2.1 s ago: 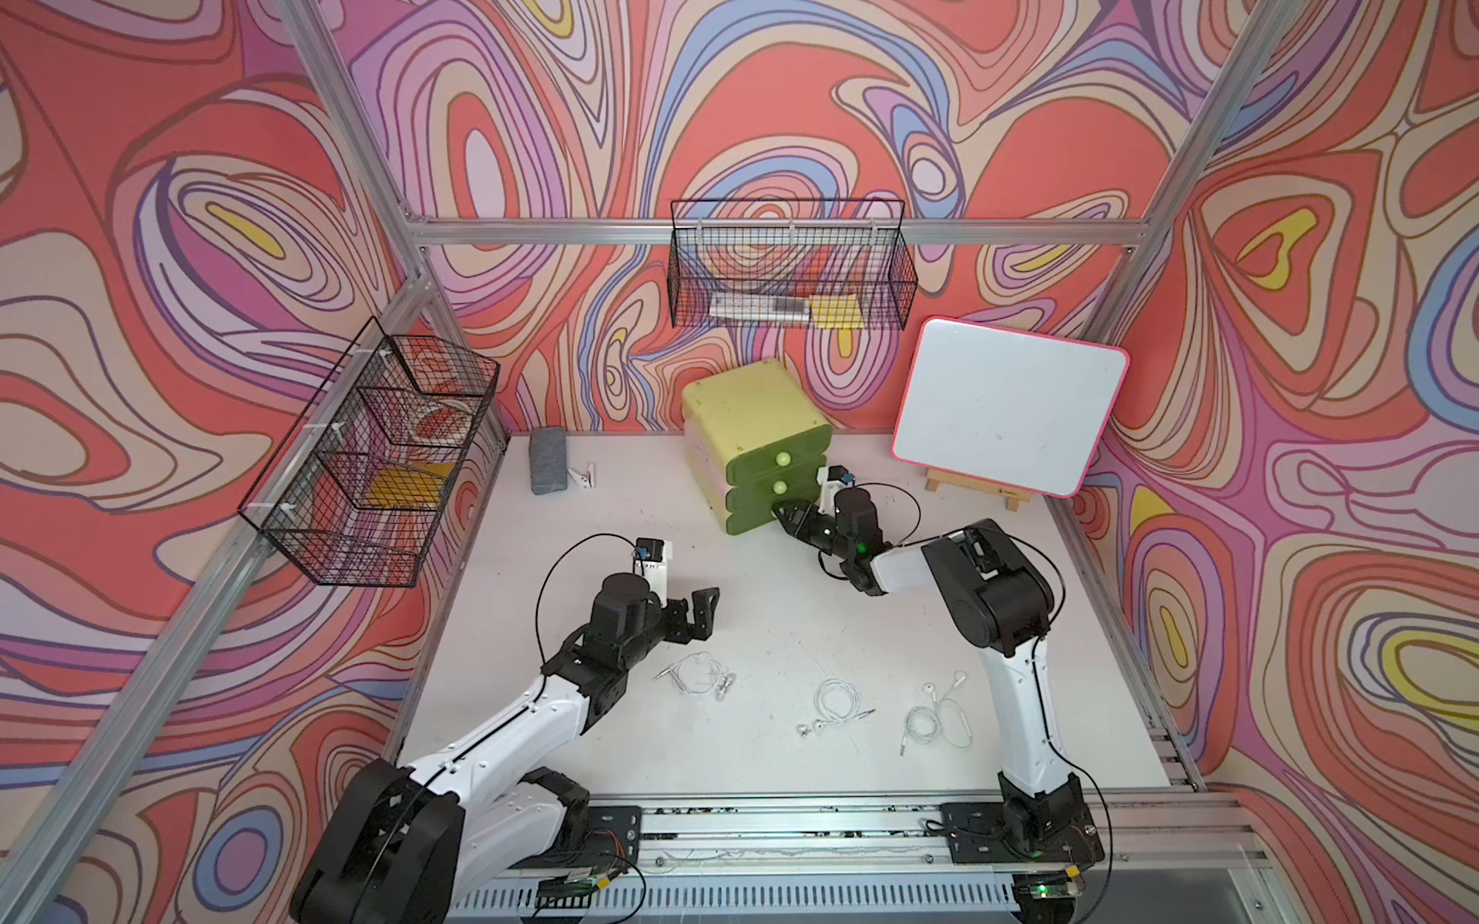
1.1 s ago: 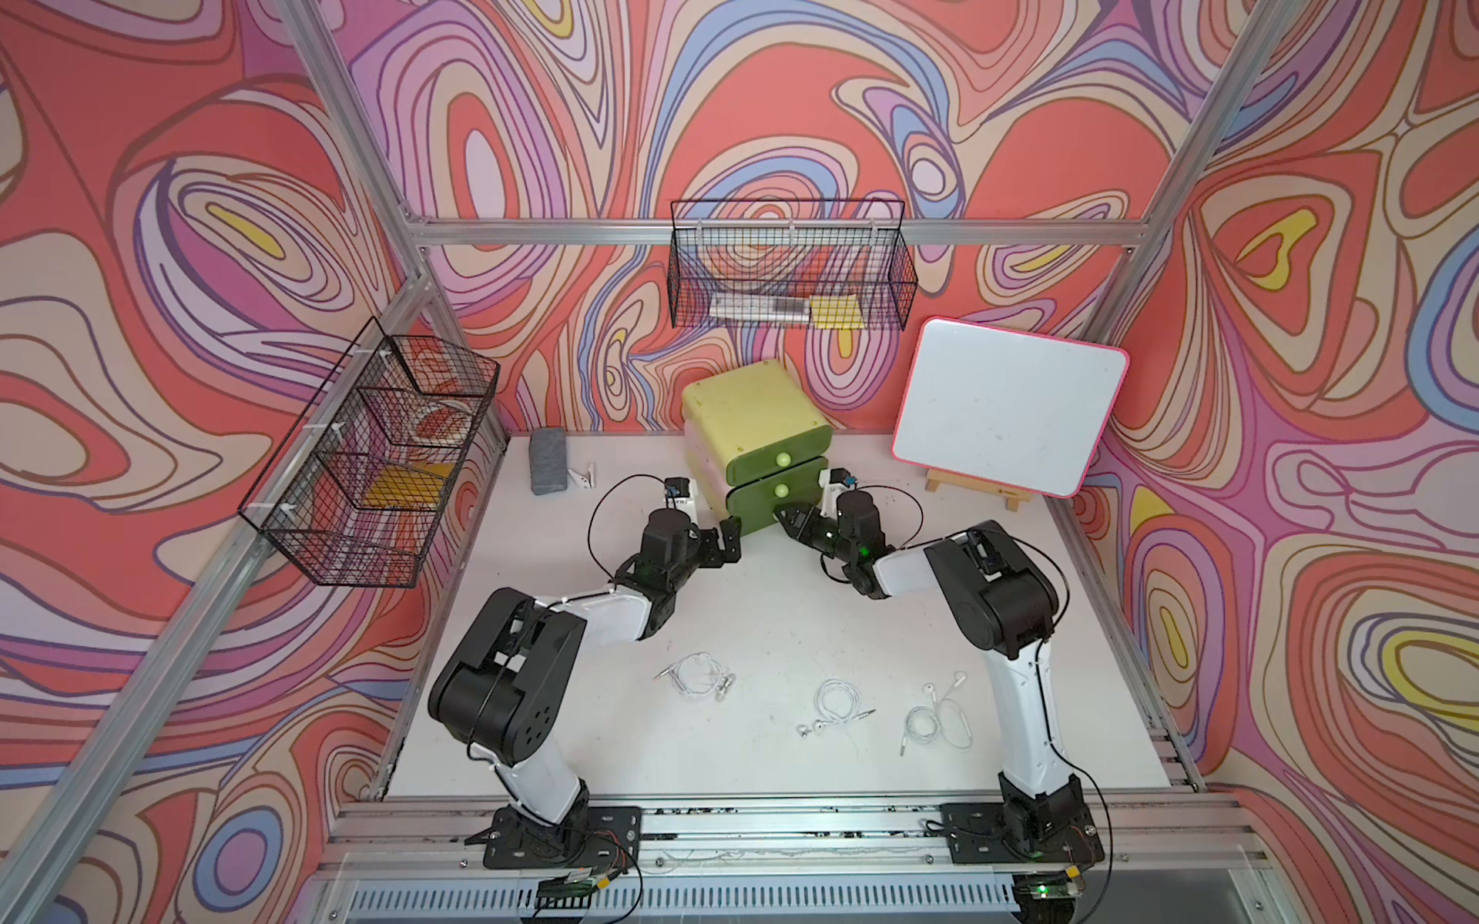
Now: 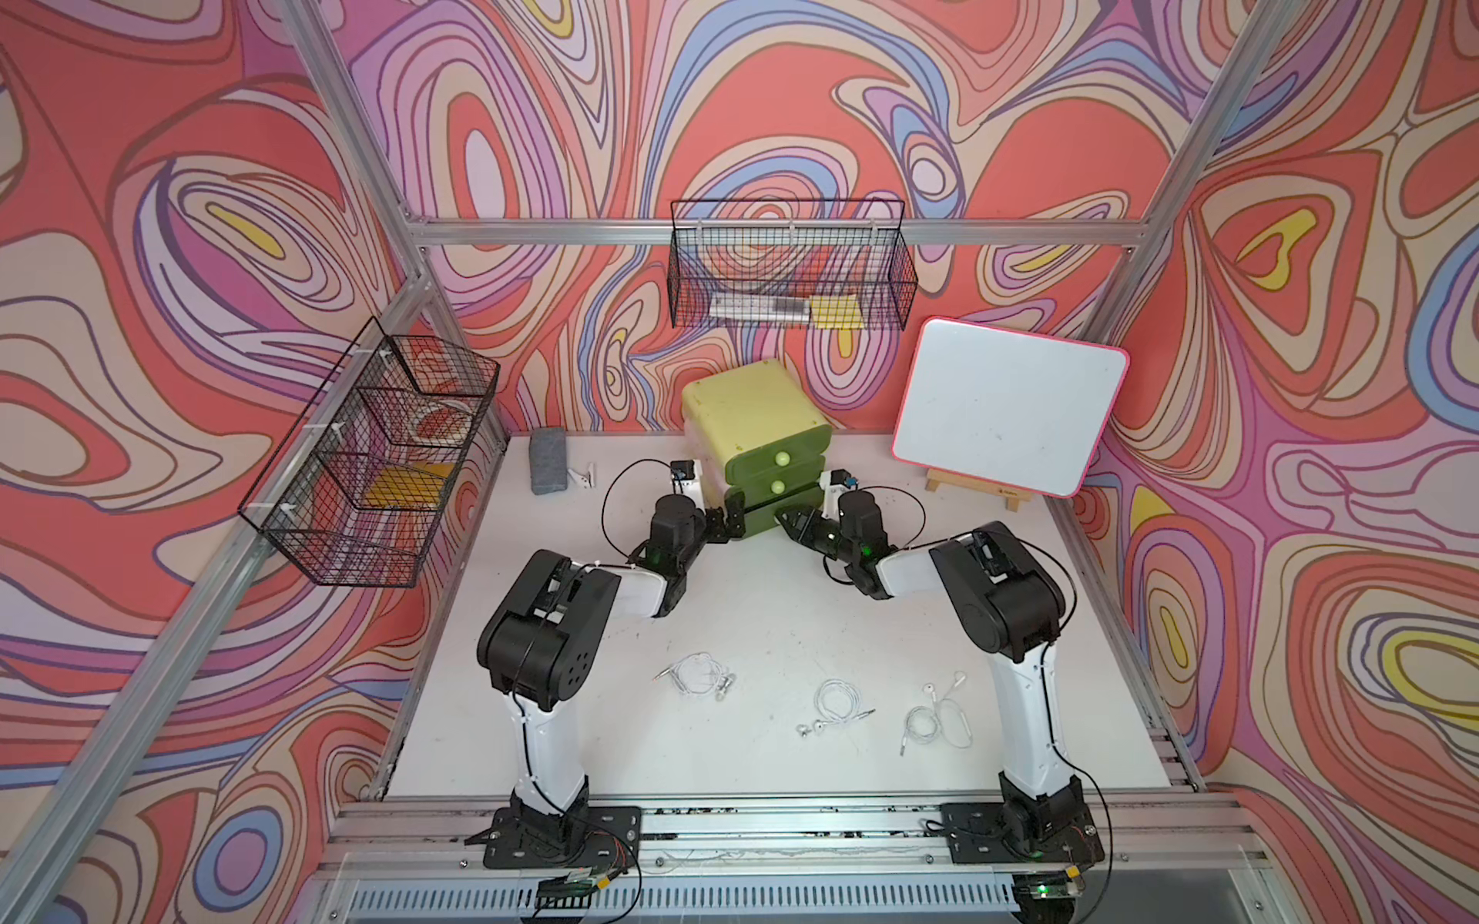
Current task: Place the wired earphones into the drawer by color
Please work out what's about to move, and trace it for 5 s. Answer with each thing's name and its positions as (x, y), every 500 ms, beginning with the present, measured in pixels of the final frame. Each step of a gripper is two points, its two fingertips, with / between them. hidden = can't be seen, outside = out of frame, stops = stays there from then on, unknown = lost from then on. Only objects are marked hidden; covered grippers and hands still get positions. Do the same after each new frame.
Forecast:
green drawer: (763, 492) (770, 504) (781, 517) (789, 530) stops
robot's left gripper: (695, 495)/(743, 494) (695, 494)/(744, 493) (696, 498)/(744, 496) (697, 501)/(744, 499) (701, 499)/(747, 497) (677, 526)/(726, 520) (648, 594)/(700, 593) (641, 612)/(694, 613) stops
robot's right gripper: (778, 513)/(785, 517) (786, 528)/(794, 532) (800, 543)/(808, 547) (810, 557)/(818, 560) (808, 557)/(826, 564) (820, 548)/(845, 554) (804, 613)/(838, 611) (806, 683)/(842, 676) (805, 698)/(832, 692) (813, 704)/(832, 700) (817, 705)/(828, 702)

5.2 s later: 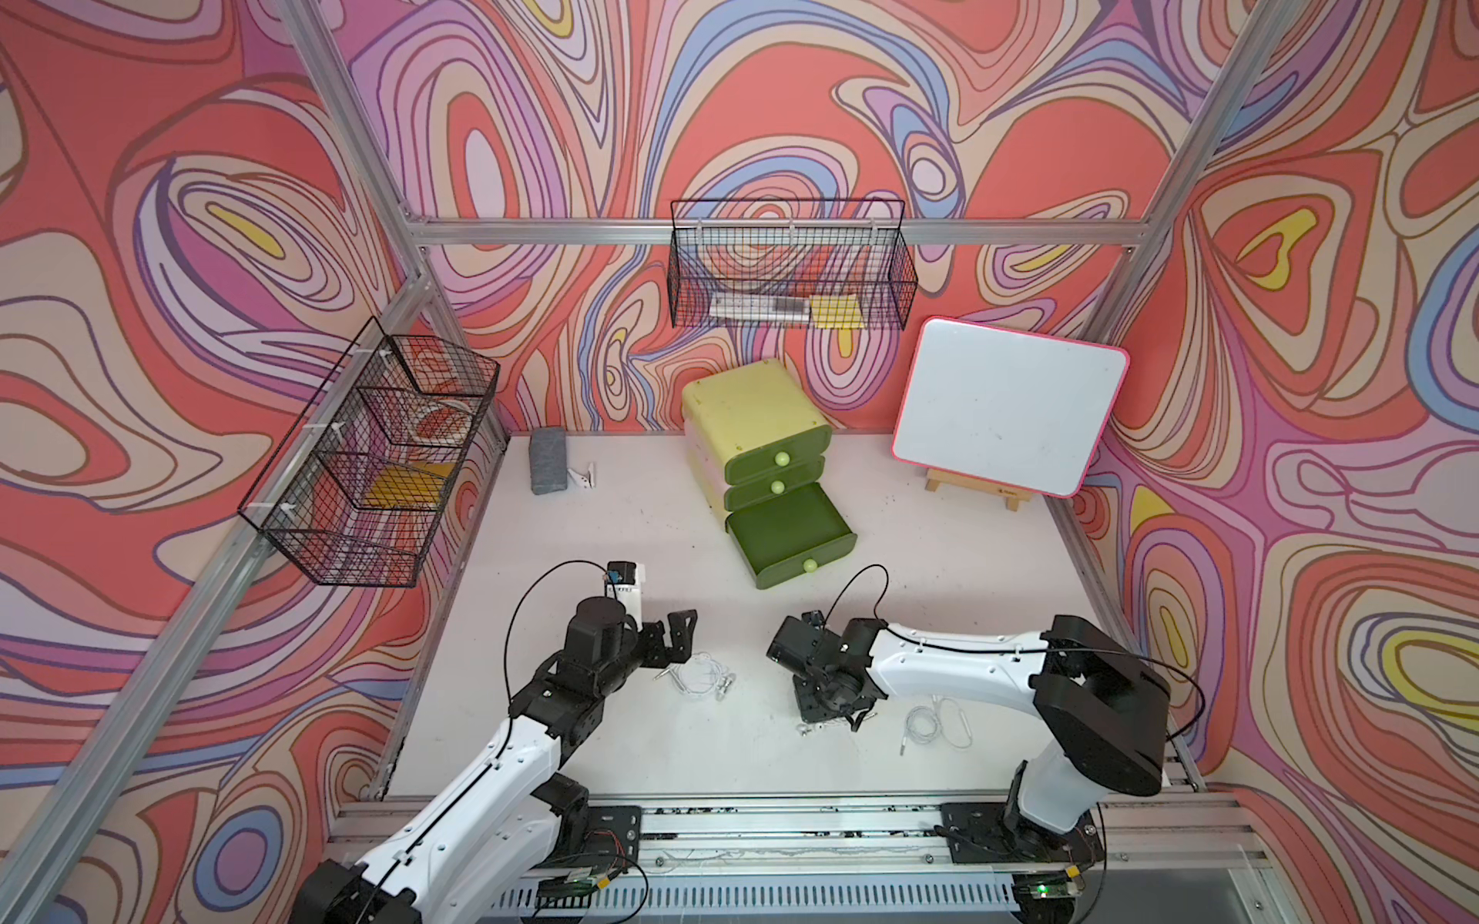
white wired earphones: (834, 705) (834, 705) (832, 677) (823, 613) (804, 550) (783, 532) stops
robot's left gripper: (641, 613)/(694, 614) (641, 613)/(694, 614) (641, 613)/(694, 614) (643, 613)/(696, 616) (645, 611)/(698, 615) (644, 611)/(697, 615) (644, 610)/(697, 615) (642, 610)/(696, 614) (616, 604)/(673, 604) (582, 609)/(643, 602) (578, 611)/(638, 602)
robot's right gripper: (820, 704)/(826, 702) (822, 701)/(825, 701) (814, 662)/(817, 662) (807, 586)/(810, 586) (797, 508)/(800, 508) (771, 504)/(773, 504) (767, 510)/(769, 509) (758, 512)/(776, 510) (763, 539)/(791, 534) (714, 622)/(742, 607) (691, 653)/(717, 636)

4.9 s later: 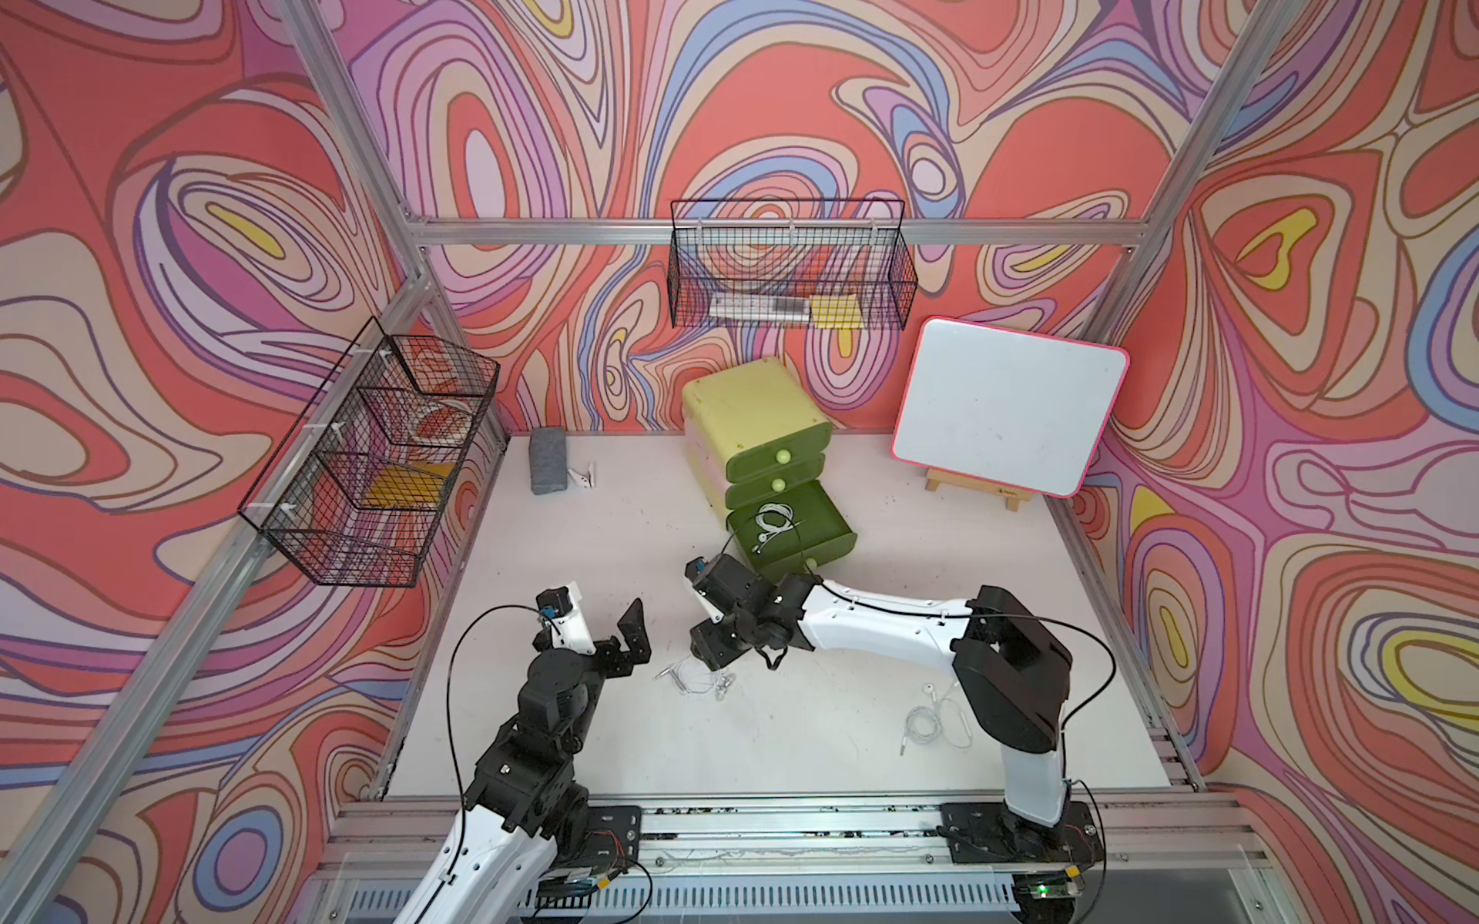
white wired earphones: (698, 675) (698, 675) (698, 675) (698, 674) (698, 672) (699, 662) (720, 607) (762, 538) (776, 524) (775, 535) (779, 541)
robot's left gripper: (578, 611)/(638, 602) (579, 611)/(639, 602) (580, 611)/(640, 602) (581, 612)/(640, 603) (581, 613)/(640, 604) (581, 613)/(641, 604) (593, 613)/(652, 607) (627, 609)/(681, 613) (642, 606)/(693, 616) stops
robot's right gripper: (695, 650)/(722, 633) (691, 661)/(715, 644) (692, 661)/(713, 646) (696, 662)/(713, 650) (705, 657)/(708, 655) (710, 650)/(712, 649) (728, 603)/(730, 601) (789, 526)/(792, 525) (788, 505)/(791, 505) (782, 518)/(784, 517) (773, 524)/(791, 519)

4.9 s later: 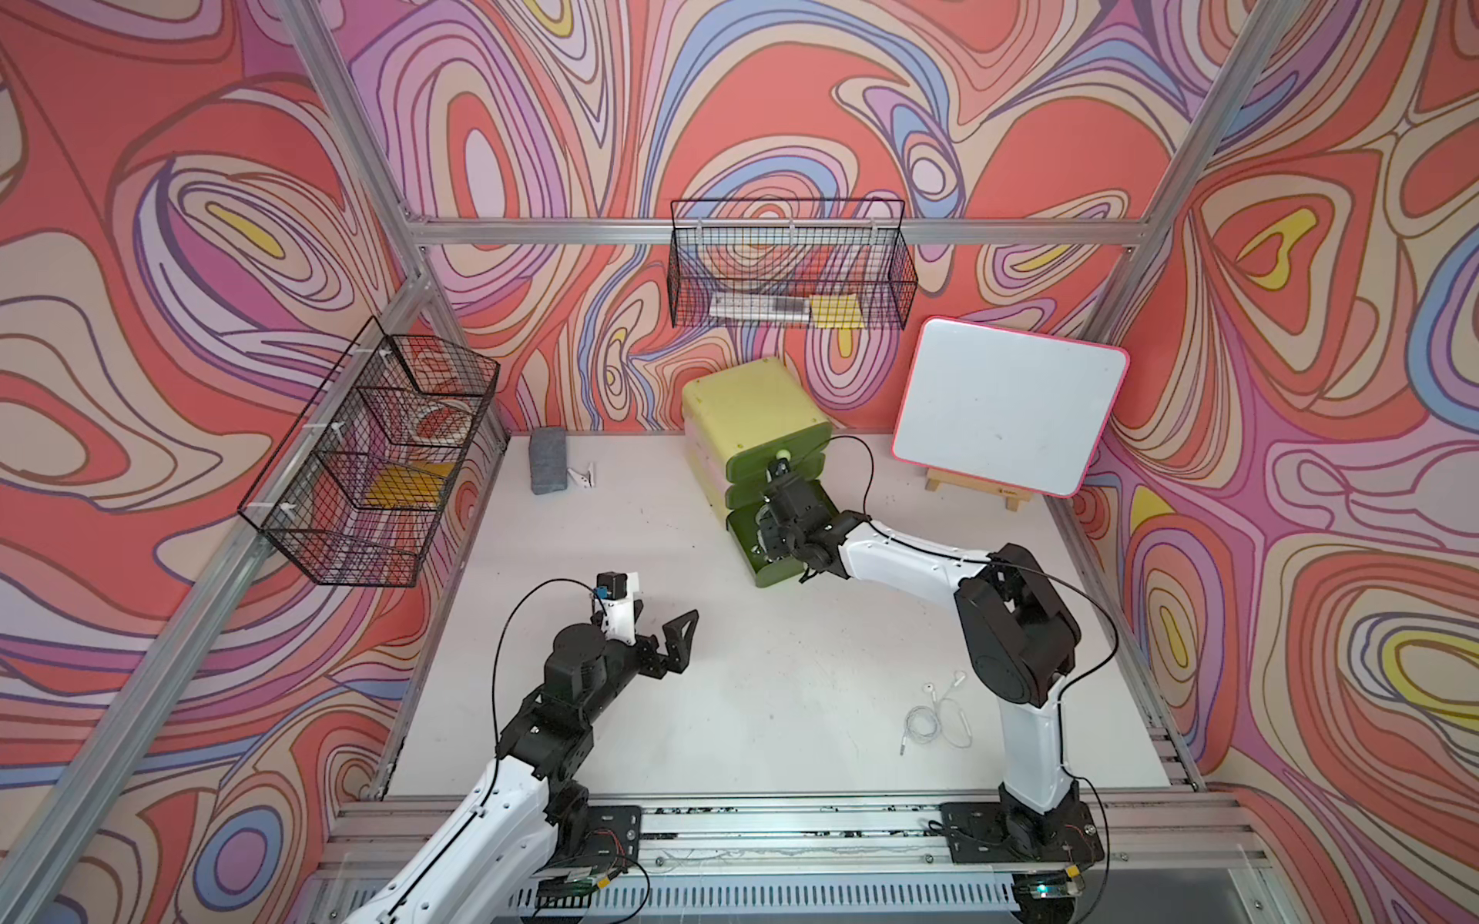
white wired earphones: (934, 716) (934, 716) (934, 716) (934, 716) (934, 716) (934, 716) (929, 718) (929, 718) (916, 692) (895, 648) (873, 605)
robot's left gripper: (644, 605)/(696, 614) (656, 609)/(705, 622) (682, 610)/(728, 623) (698, 610)/(744, 626) (695, 605)/(742, 623) (695, 605)/(741, 623) (695, 605)/(741, 624) (695, 605)/(741, 624) (694, 606)/(741, 624) (693, 606)/(739, 624) (677, 603)/(727, 618)
robot's right gripper: (775, 524)/(788, 520) (798, 531)/(828, 526) (844, 620)/(879, 619) (873, 688)/(911, 695) (889, 708)/(927, 717) (892, 719)/(922, 725) (897, 721)/(912, 725) (903, 723)/(906, 723) (899, 703)/(902, 703) (885, 645)/(888, 646) (857, 595)/(860, 595)

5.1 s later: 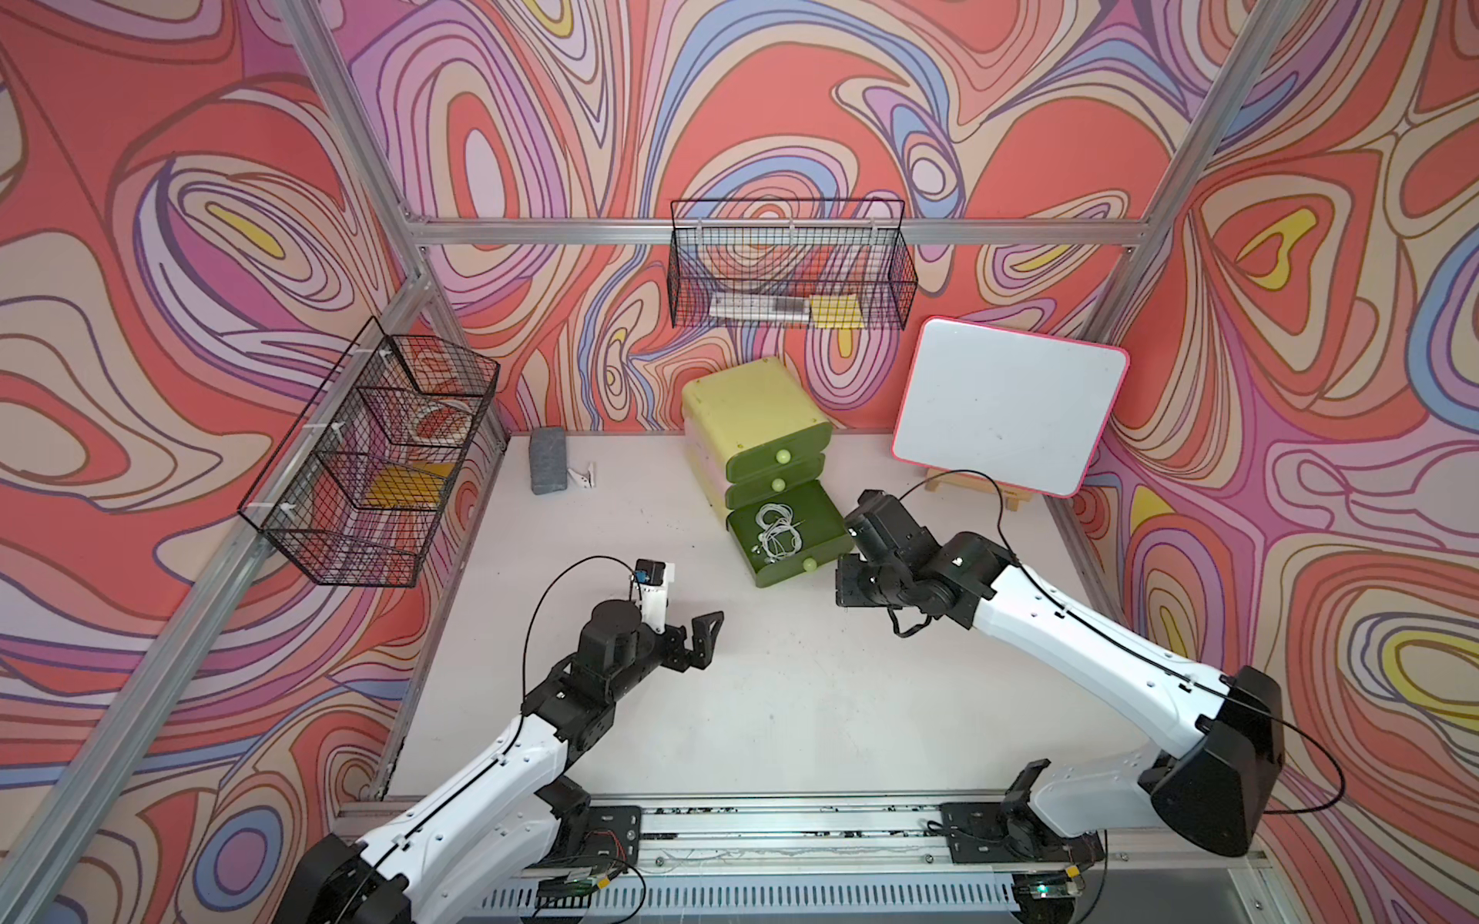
white wired earphones: (869, 596) (828, 569) (786, 542) stops
robot's left gripper: (670, 603)/(722, 616) (637, 603)/(693, 611) (633, 602)/(690, 611) (631, 602)/(689, 610) (632, 600)/(690, 610) (644, 565)/(702, 570) (673, 497)/(732, 494) (670, 451)/(727, 443) (679, 445)/(734, 438) stops
robot's right gripper: (846, 581)/(849, 581) (792, 528)/(794, 528) (767, 519)/(770, 518) (768, 519)/(771, 519) (773, 529)/(799, 528) (809, 556)/(844, 552) (812, 576)/(865, 571) (820, 575)/(873, 573) (825, 571)/(878, 569) (821, 570)/(873, 566) (801, 561)/(848, 559)

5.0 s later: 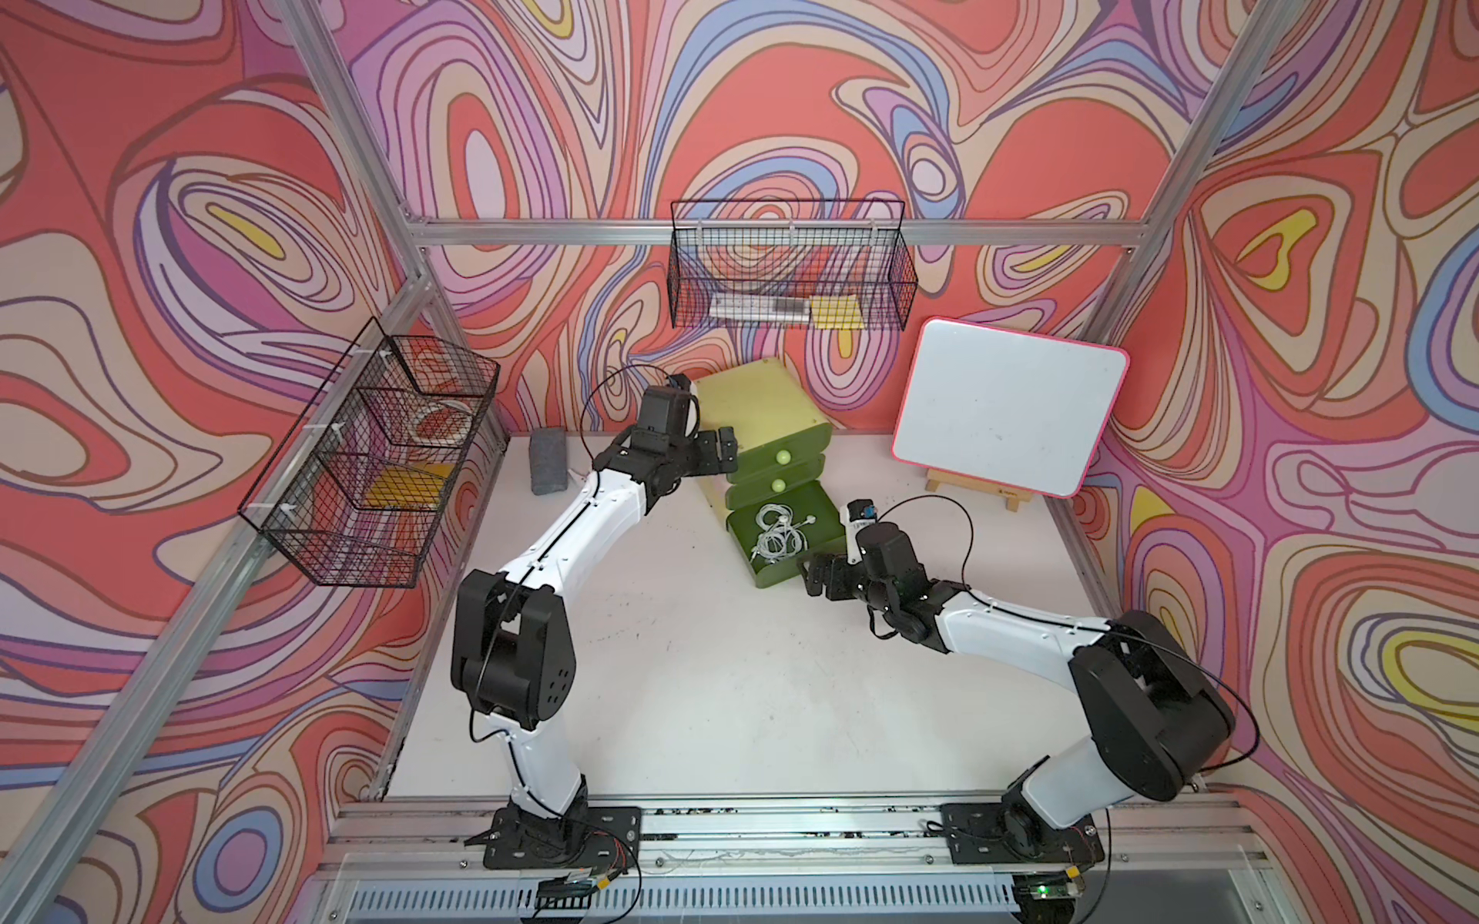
green drawer: (790, 534) (790, 534) (790, 534) (787, 529) (782, 520) (773, 507) (765, 495) (758, 485) stops
white wired earphones: (774, 524) (774, 524) (774, 524) (771, 519) (765, 512) (756, 504) (749, 501) hidden hidden hidden hidden
white wired earphones: (781, 543) (781, 543) (781, 543) (778, 538) (772, 529) (764, 517) (758, 508) hidden hidden hidden hidden
white wired earphones: (779, 545) (779, 545) (779, 545) (775, 540) (769, 531) (760, 519) (756, 511) hidden hidden hidden hidden
robot's left gripper: (683, 448)/(736, 444) (682, 448)/(736, 444) (681, 449)/(735, 445) (681, 449)/(735, 445) (681, 449)/(735, 445) (681, 450)/(735, 446) (678, 452)/(732, 448) (678, 452)/(732, 448) (679, 452)/(733, 447) (667, 446)/(723, 440) (623, 525)/(682, 524)
robot's right gripper: (801, 561)/(848, 559) (803, 562)/(830, 563) (804, 570)/(821, 570) (801, 561)/(816, 561) (794, 547)/(808, 547) (784, 529)/(799, 530) (777, 518)/(791, 520) (771, 508)/(785, 512) (768, 505)/(784, 509) (782, 516)/(801, 520) (814, 511)/(854, 513)

